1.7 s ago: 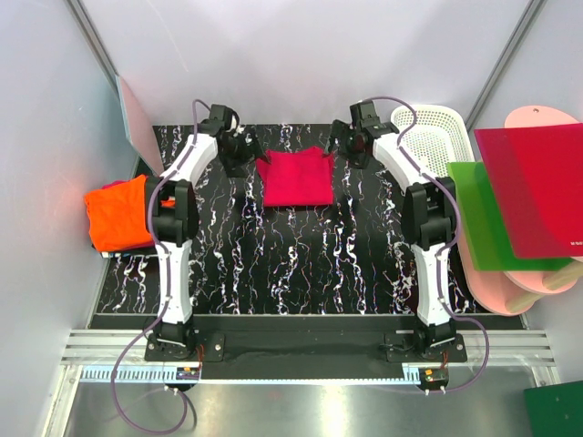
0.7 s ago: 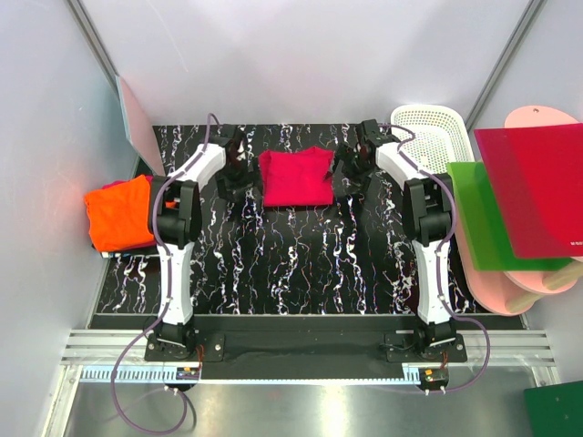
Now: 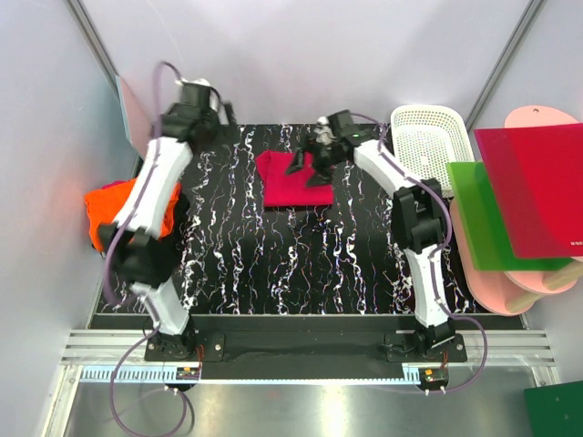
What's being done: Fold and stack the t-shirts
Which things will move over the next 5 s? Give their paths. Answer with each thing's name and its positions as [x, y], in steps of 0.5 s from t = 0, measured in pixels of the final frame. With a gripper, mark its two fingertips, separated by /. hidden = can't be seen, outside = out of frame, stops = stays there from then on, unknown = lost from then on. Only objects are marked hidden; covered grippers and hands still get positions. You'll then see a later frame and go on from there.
orange t-shirt: [130, 214] [130, 214] [130, 214] [130, 214] [130, 214] [129, 215] [127, 217] [137, 221] [160, 222] [148, 223] [122, 219]
magenta t-shirt on dark folded shirts: [137, 217] [137, 217] [137, 217] [137, 217] [137, 217] [136, 217] [136, 218] [141, 219] [155, 219] [147, 219] [134, 218]
robot's left gripper: [204, 148]/[235, 139] [103, 119]/[141, 95] [152, 160]/[188, 150] [174, 215]/[206, 221] [175, 221]/[200, 235] [159, 227]/[183, 242] [152, 240]/[154, 241] [160, 242]/[161, 242] [192, 240]/[193, 241] [177, 238]/[177, 238] [139, 230]/[167, 232]
robot's right gripper: [285, 175]/[304, 186] [222, 229]/[240, 240] [217, 230]/[236, 241] [313, 133]/[337, 143] [321, 155]/[347, 162] [328, 162]/[353, 171] [333, 158]/[356, 169] [334, 157]/[356, 169] [333, 159]/[355, 172] [332, 161]/[354, 174] [332, 166]/[353, 179]

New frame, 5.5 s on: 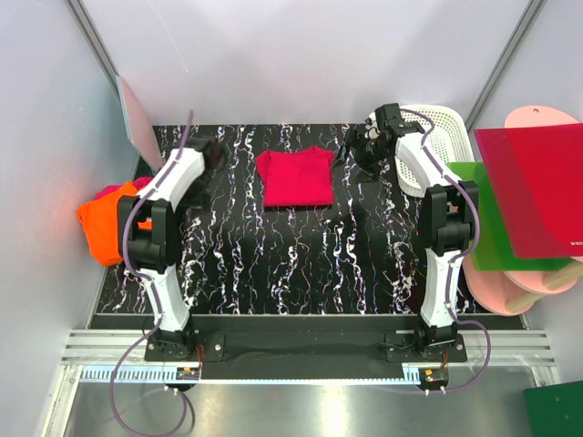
orange t-shirt: [123, 220] [123, 220] [123, 219] [123, 218] [125, 219] [142, 217] [156, 220] [159, 222] [158, 224] [155, 223] [153, 221]
robot's left gripper: [157, 214]/[187, 218] [195, 219]/[196, 219] [173, 263]/[173, 263] [156, 231]/[156, 231] [129, 198]/[129, 198] [152, 201]/[152, 201] [175, 195]/[175, 195] [170, 171]/[170, 171] [211, 230]/[211, 230] [184, 253]/[184, 253] [129, 222]/[129, 222]

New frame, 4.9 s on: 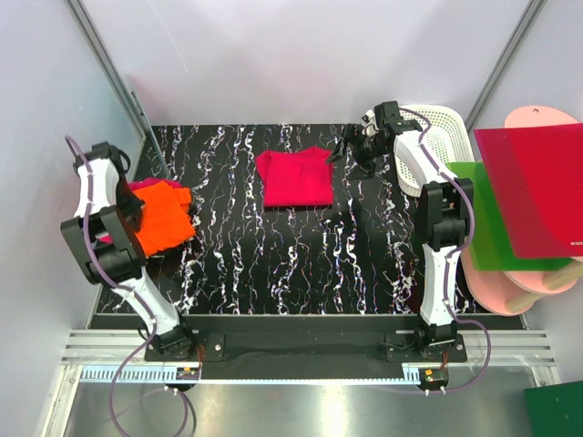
orange t-shirt: [153, 221] [154, 221] [156, 221] [156, 221] [156, 221] [153, 218] [143, 213] stops
robot's left gripper: [136, 230]/[136, 230] [128, 213]/[128, 213] [115, 226]/[116, 226] [109, 226]/[109, 226] [111, 254]/[142, 237] [117, 237]/[138, 226] [112, 224]/[112, 224] [89, 224]/[109, 215] [84, 208]/[114, 187] [136, 229]/[136, 229] [131, 221]/[131, 221]
robot's right gripper: [327, 164]/[346, 178] [327, 164]/[346, 178] [327, 164]/[346, 178] [327, 166]/[346, 180] [327, 167]/[346, 181] [326, 167]/[345, 181] [326, 167]/[345, 181] [326, 167]/[345, 181] [326, 166]/[345, 181] [324, 166]/[342, 181] [297, 163]/[318, 174]

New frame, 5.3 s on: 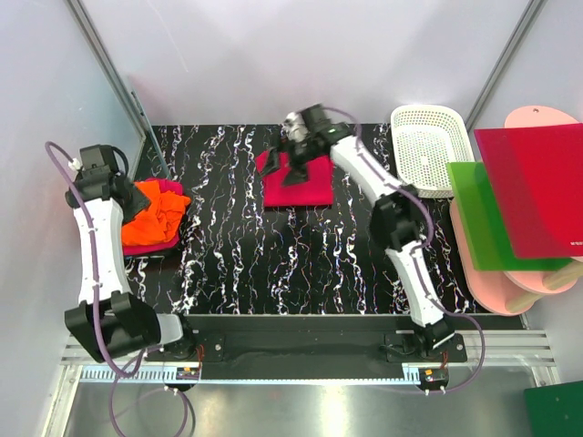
robot's left gripper: [134, 216]/[145, 207] [146, 210]/[167, 190] [153, 213]/[173, 193] [159, 214]/[179, 194] [163, 220]/[182, 199] [157, 221]/[181, 200] [141, 241]/[169, 225] [106, 261]/[132, 243] [104, 285]/[125, 261] [112, 282]/[130, 259] [158, 280]/[168, 252]
robot's right gripper: [261, 177]/[281, 186] [202, 222]/[223, 229] [183, 226]/[202, 238] [178, 210]/[192, 226] [175, 205]/[185, 221] [220, 169]/[238, 183] [341, 90]/[370, 100] [369, 168]/[399, 173] [365, 161]/[394, 168] [360, 161]/[388, 167] [355, 160]/[382, 168]

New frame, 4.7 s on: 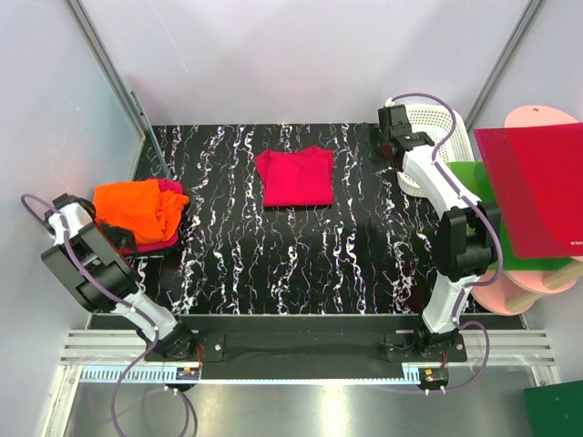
orange t-shirt: [139, 212] [141, 212] [141, 212] [141, 212] [141, 212] [141, 212] [141, 212] [141, 211] [142, 208] [147, 206] [164, 195]
magenta t-shirt on dark folded shirts: [142, 217] [144, 216] [144, 216] [144, 216] [144, 216] [144, 216] [144, 216] [144, 215] [144, 212] [149, 209] [164, 200]
pink and teal board: [148, 129] [148, 129] [148, 129] [148, 129] [148, 129] [148, 129] [148, 129] [148, 129] [148, 129] [151, 128] [161, 123]
robot's left gripper: [120, 277]/[135, 252] [171, 280]/[179, 250] [177, 276]/[183, 247] [192, 243]/[202, 222] [187, 210]/[193, 190] [150, 241]/[152, 213] [180, 275]/[168, 248] [170, 264]/[159, 237] [165, 250]/[160, 233] [166, 239]/[166, 238] [189, 229]/[189, 223]
robot's right gripper: [357, 159]/[385, 166] [352, 158]/[379, 166] [343, 162]/[368, 175] [340, 156]/[363, 170] [344, 147]/[367, 161] [356, 152]/[376, 169] [366, 149]/[383, 167] [367, 146]/[384, 165] [372, 141]/[387, 161] stops

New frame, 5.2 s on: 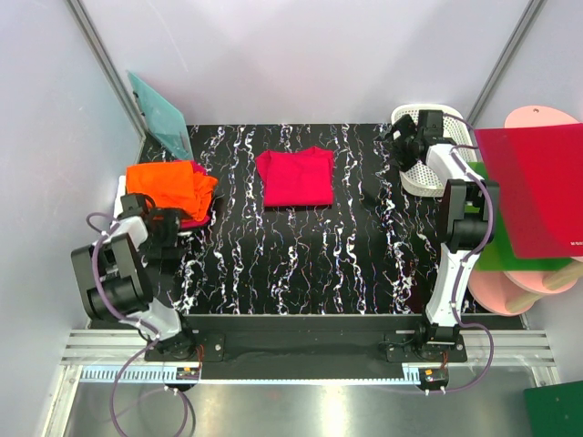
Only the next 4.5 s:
orange t-shirt: [169, 192] [169, 193] [169, 193] [169, 193] [169, 193] [173, 203] [177, 215] [182, 228] [189, 238] [189, 238]
magenta t-shirt on dark folded shirts: [169, 198] [169, 198] [169, 198] [169, 198] [169, 198] [172, 209] [177, 223] [183, 235] [190, 244] [190, 244]
robot's left gripper: [188, 249]/[189, 220] [175, 232]/[175, 232] [112, 159]/[112, 159] [125, 193]/[125, 193] [146, 169]/[146, 169] [147, 183]/[147, 183] [149, 192]/[149, 192] [162, 230]/[162, 230] [152, 205]/[180, 187] [226, 186]/[250, 171]
robot's right gripper: [377, 141]/[390, 162] [377, 140]/[390, 162] [377, 140]/[390, 161] [377, 140]/[391, 161] [378, 143]/[392, 163] [381, 156]/[397, 176] [385, 152]/[401, 172] [385, 152]/[401, 172] [379, 152]/[396, 172] [325, 164]/[345, 177]

